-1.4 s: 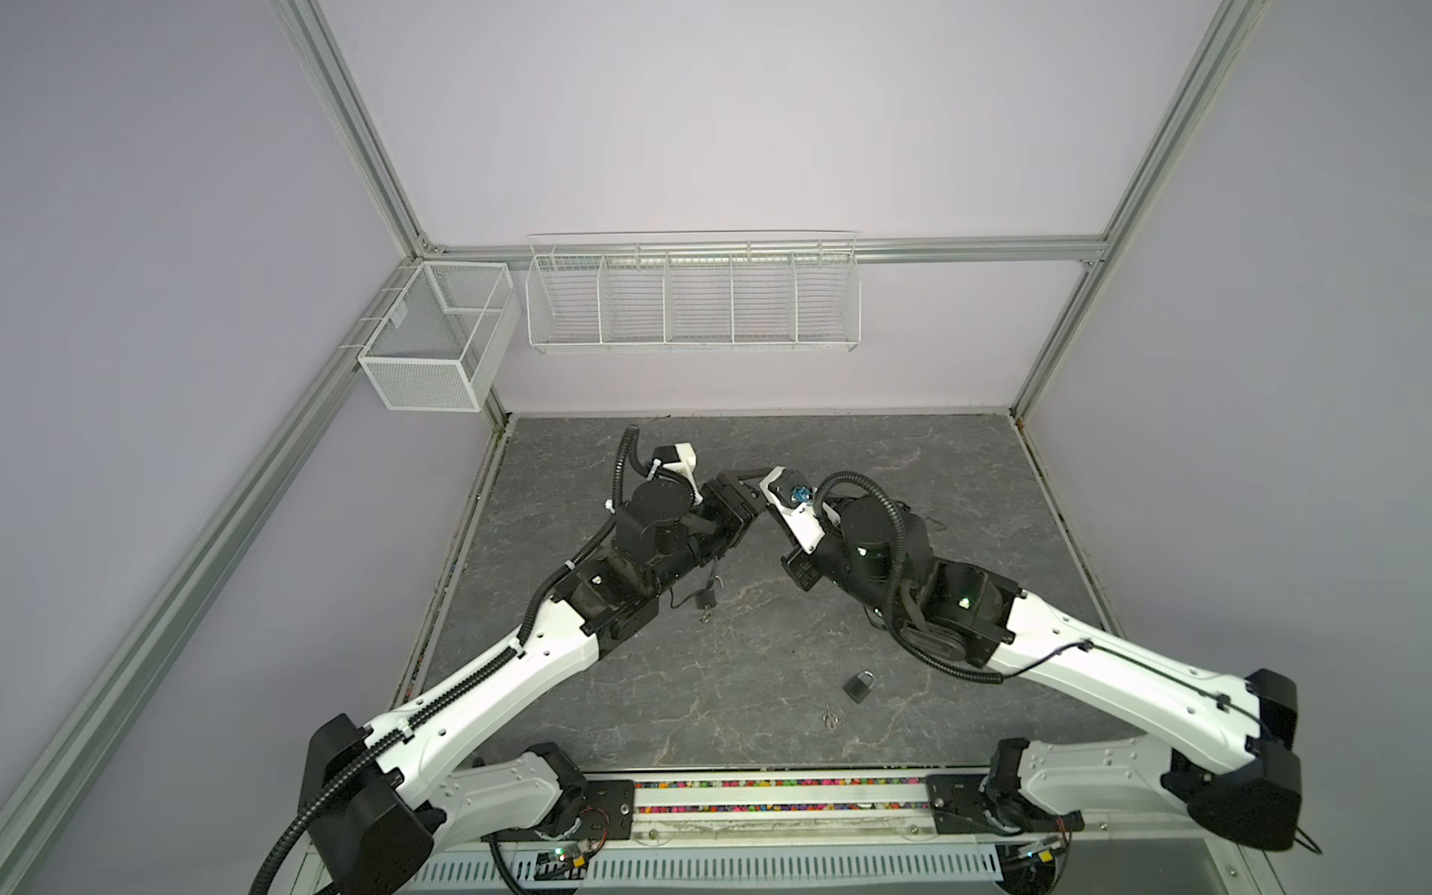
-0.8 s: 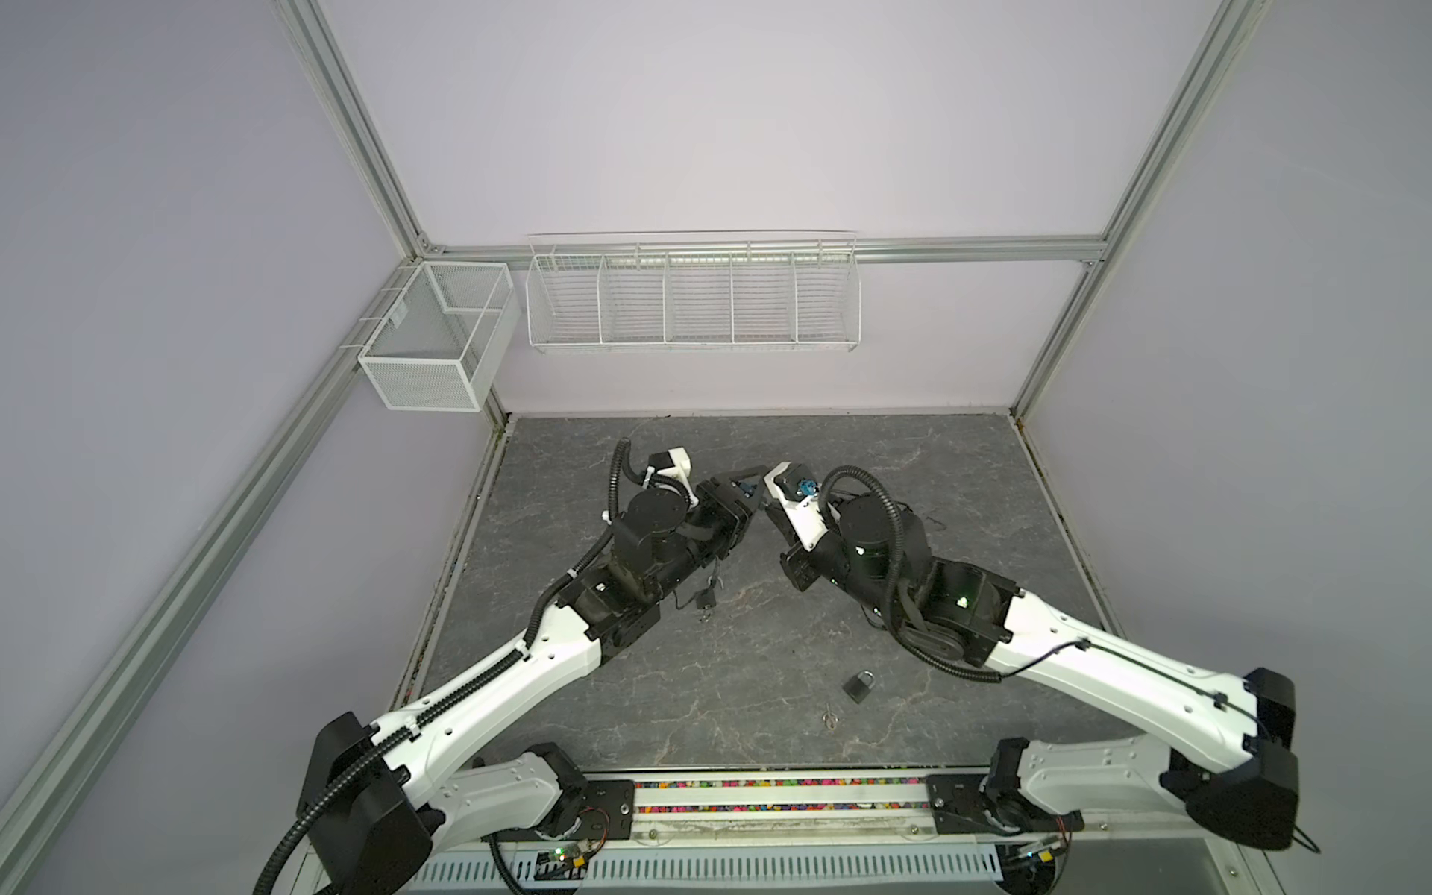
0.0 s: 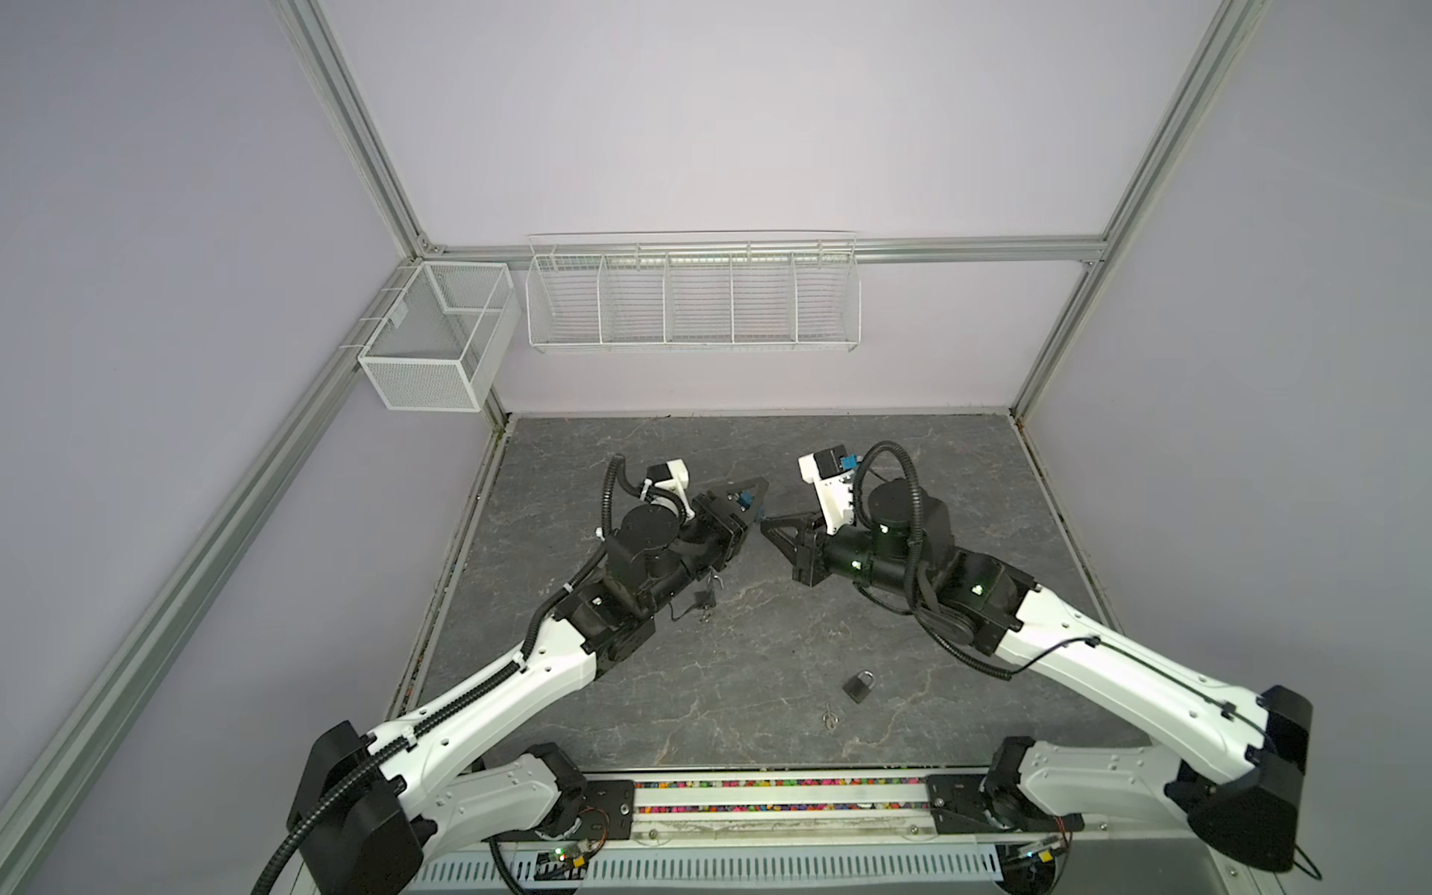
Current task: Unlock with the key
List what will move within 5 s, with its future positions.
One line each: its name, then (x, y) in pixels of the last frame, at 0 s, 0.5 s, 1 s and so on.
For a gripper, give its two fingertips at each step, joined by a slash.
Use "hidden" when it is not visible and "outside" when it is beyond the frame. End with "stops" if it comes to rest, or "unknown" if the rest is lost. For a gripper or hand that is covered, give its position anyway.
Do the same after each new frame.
robot's right gripper: (762, 524)/(764, 524) (765, 519)/(767, 519) (772, 516)/(773, 515) (772, 514)/(778, 510) (773, 512)/(785, 504) (771, 520)/(781, 513) (769, 522)/(775, 517) (765, 525)/(768, 523) (767, 524)/(769, 521) (793, 554)/(814, 530) (794, 572)/(808, 553)

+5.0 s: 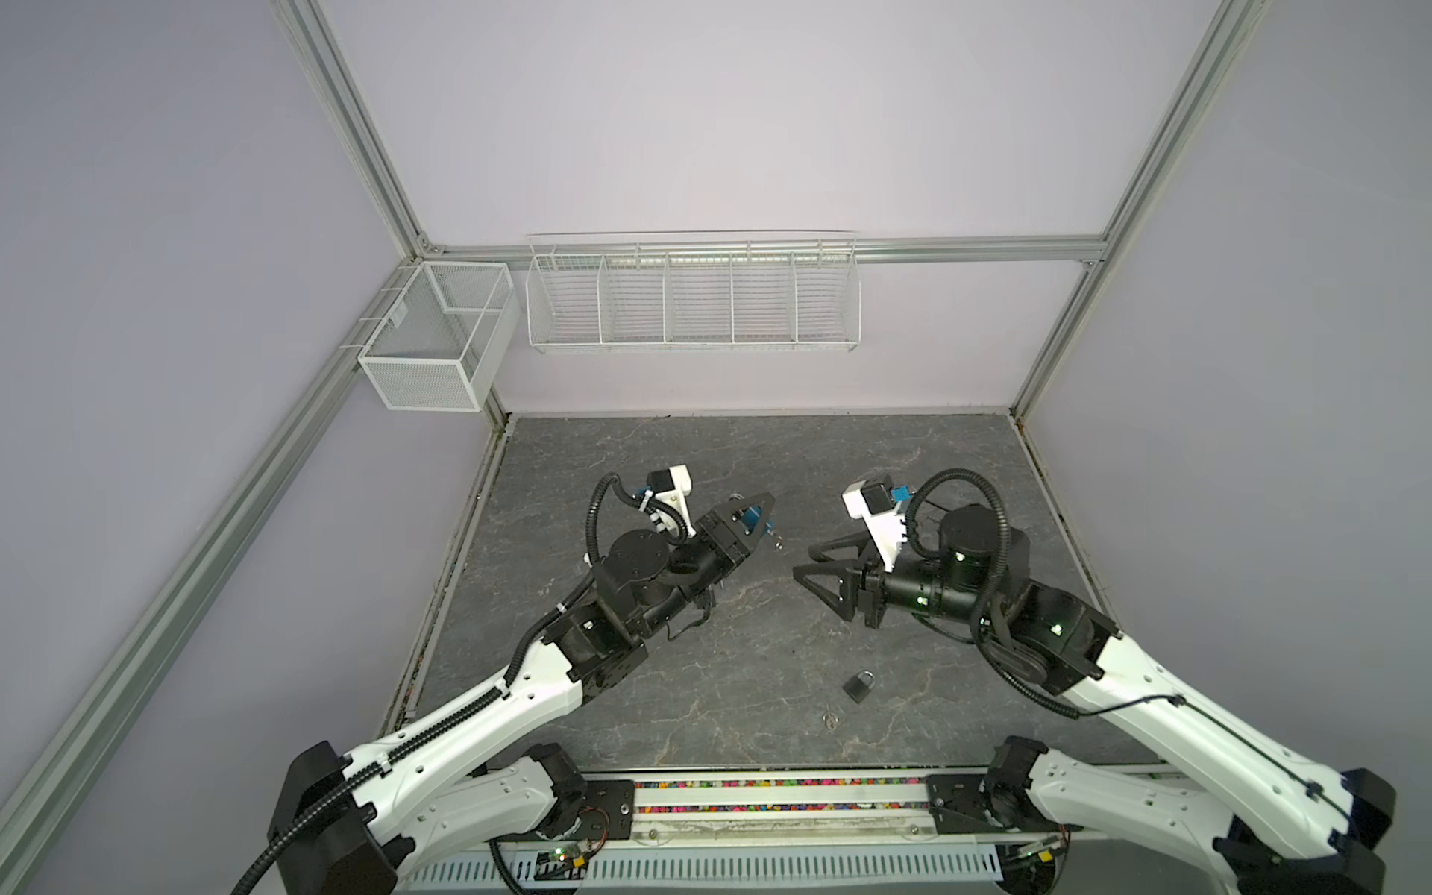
robot's right gripper: (793, 572)/(808, 553) (781, 568)/(794, 552) (774, 552)/(785, 539) (764, 553)/(775, 540) (774, 545)/(781, 536) (767, 544)/(774, 535) (765, 539)/(767, 537) (761, 533)/(764, 529) (770, 543)/(774, 539) (770, 539)/(772, 536) (765, 532)/(769, 528)

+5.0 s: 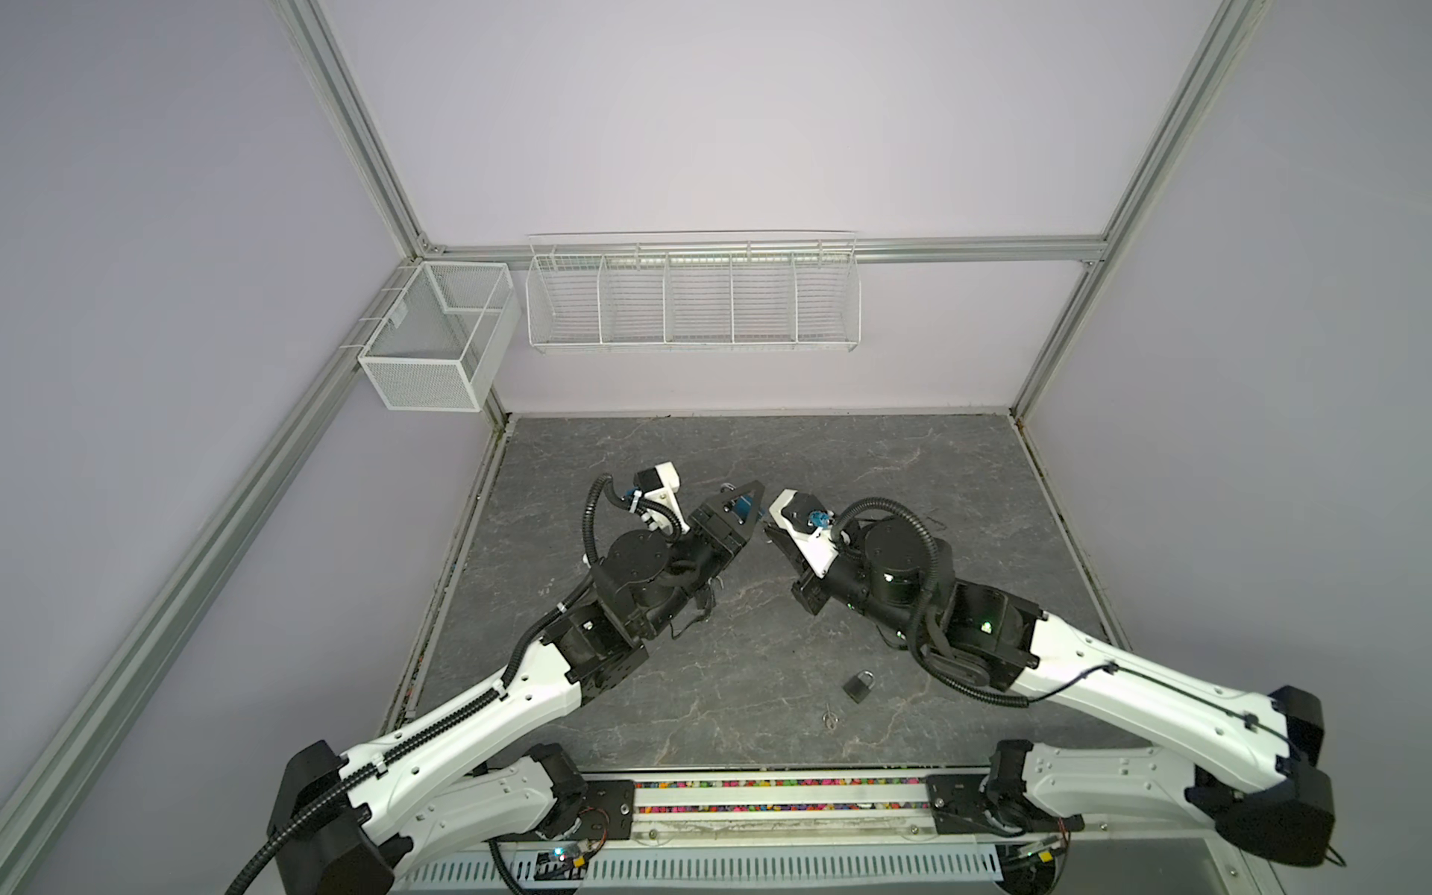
blue padlock: (738, 506) (747, 510) (745, 508) (749, 500) (730, 501) (736, 528) (741, 539) (745, 539) (750, 542) (752, 549) (750, 554)
robot's left gripper: (754, 500)/(761, 489) (760, 504)/(769, 494) (759, 502)/(764, 495) (765, 500)/(769, 494) (739, 490)/(753, 485) (733, 525)/(754, 536) (739, 524)/(760, 537) (740, 527)/(761, 540) (745, 528)/(766, 544) (754, 538)/(773, 554) (752, 540)/(771, 556)
robot's right gripper: (765, 532)/(769, 528) (764, 534)/(766, 532) (762, 537)/(763, 536) (766, 535)/(767, 534) (781, 522)/(800, 510) (757, 512)/(798, 488) (739, 516)/(784, 494) (742, 507)/(787, 487) (770, 514)/(814, 492) (770, 539)/(790, 498) (752, 550)/(759, 524)

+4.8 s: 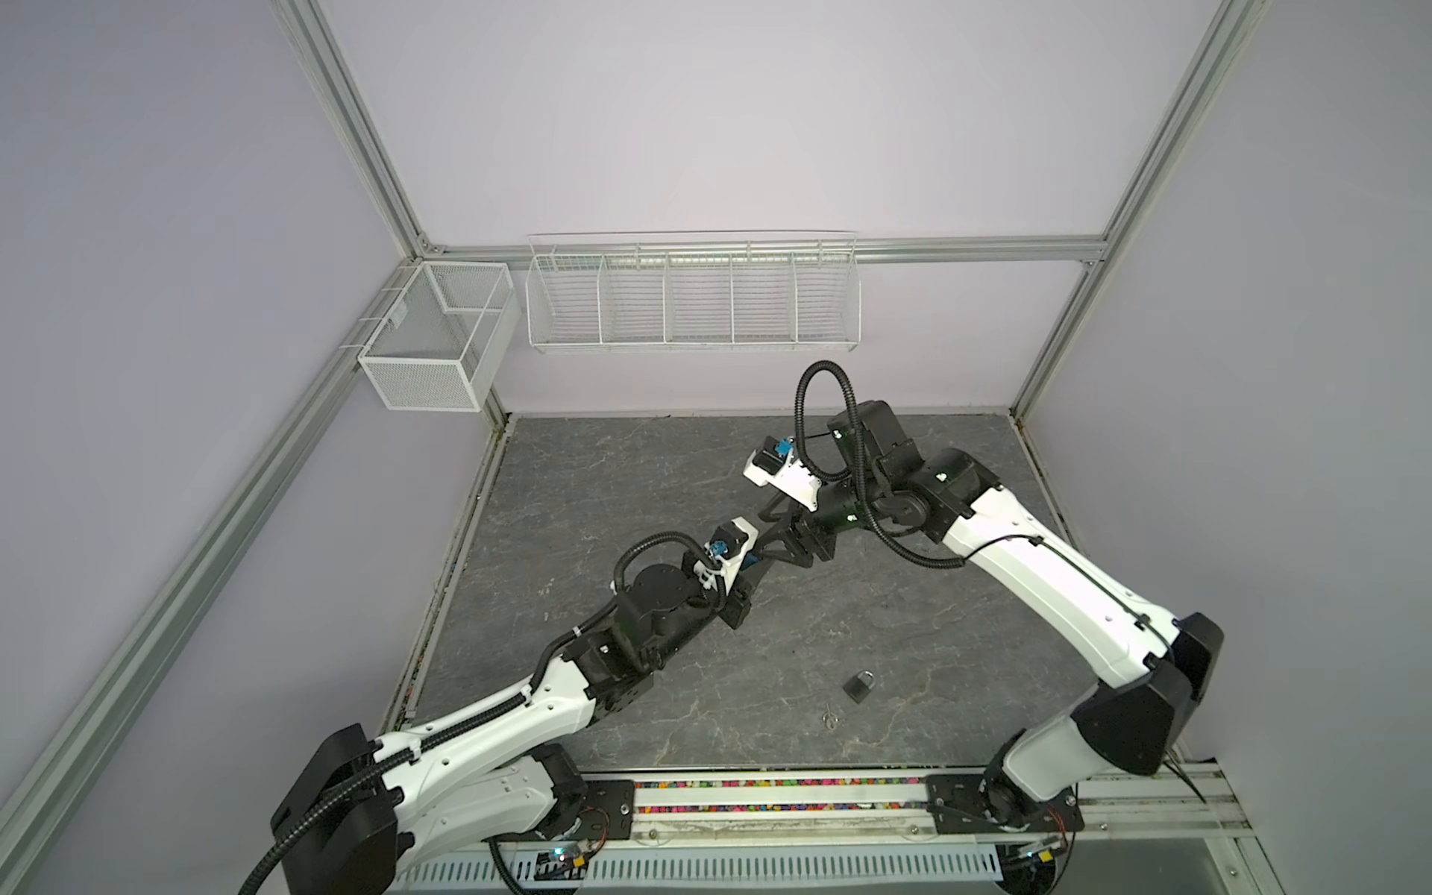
blue padlock: (752, 555) (747, 553) (743, 548) (741, 539) (741, 533) hidden hidden hidden (772, 588) stops
robot's left gripper: (753, 539)/(772, 556) (749, 537)/(768, 554) (746, 535)/(765, 552) (737, 526)/(758, 538) (744, 535)/(766, 541) (773, 572)/(793, 574) (768, 586)/(788, 587) (753, 584)/(785, 584) (736, 580)/(771, 575) stops
robot's right gripper: (752, 551)/(761, 519) (752, 552)/(758, 527) (752, 550)/(756, 536) (754, 535)/(755, 533) (799, 524)/(825, 514) (851, 553)/(890, 561) (852, 555)/(894, 565) (842, 581)/(889, 587) (828, 702)/(860, 697) (814, 715)/(832, 712) (820, 716)/(839, 713)

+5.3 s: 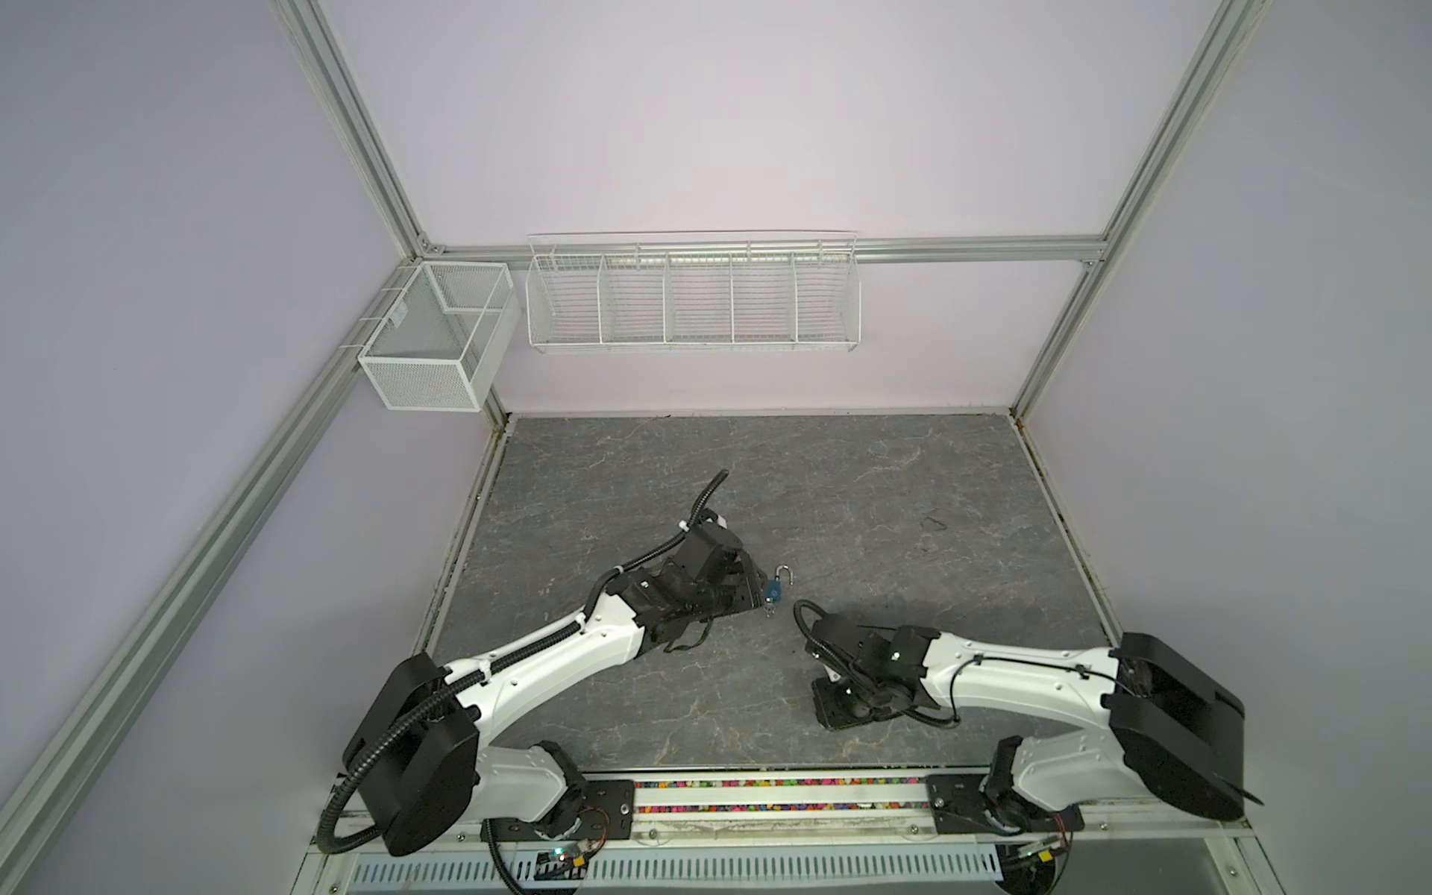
small silver key: hidden hidden (803, 660) (784, 591) (779, 562) (783, 556) (787, 552) (792, 551) (790, 546) hidden hidden
robot's left gripper: (733, 588)/(765, 580) (730, 592)/(762, 583) (723, 586)/(752, 571) (737, 588)/(751, 561) (728, 573)/(734, 545) (737, 548)/(760, 553) (780, 558)/(799, 583) (794, 566)/(798, 572) (794, 574)/(795, 577) (799, 589)/(801, 591) (801, 591)/(802, 594)
robot's right gripper: (818, 719)/(829, 716) (819, 716)/(822, 716) (811, 674)/(813, 673) (784, 574)/(785, 573) (760, 541)/(762, 540) (779, 538)/(781, 538) (786, 545)/(788, 545) (793, 543)/(795, 543) (790, 543)/(810, 539) (783, 586)/(793, 571) (791, 584)/(793, 580)

